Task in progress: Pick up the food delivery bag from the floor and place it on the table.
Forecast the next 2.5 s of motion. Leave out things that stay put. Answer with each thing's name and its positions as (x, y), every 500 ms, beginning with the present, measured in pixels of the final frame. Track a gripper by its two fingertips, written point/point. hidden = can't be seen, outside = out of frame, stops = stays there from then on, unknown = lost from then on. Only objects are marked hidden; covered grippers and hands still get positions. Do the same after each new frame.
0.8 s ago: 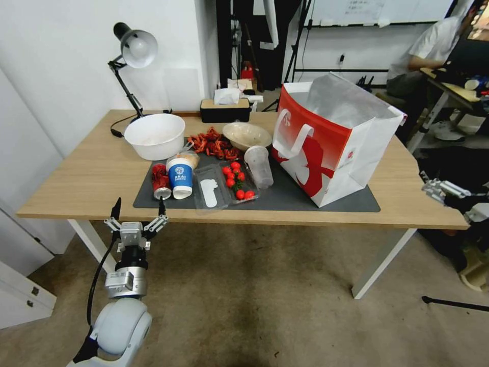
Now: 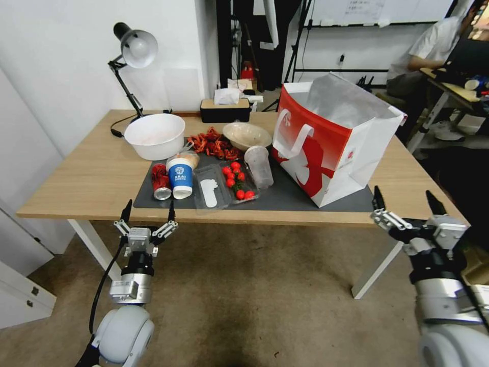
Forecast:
robot's left gripper: (133, 199)/(173, 201) (144, 194)/(181, 197) (146, 198)/(183, 200) stops
robot's right gripper: (424, 192)/(375, 188) (390, 201)/(341, 202) (358, 209)/(313, 214) (353, 206)/(309, 212) (353, 206)/(309, 212) (350, 204)/(307, 210)

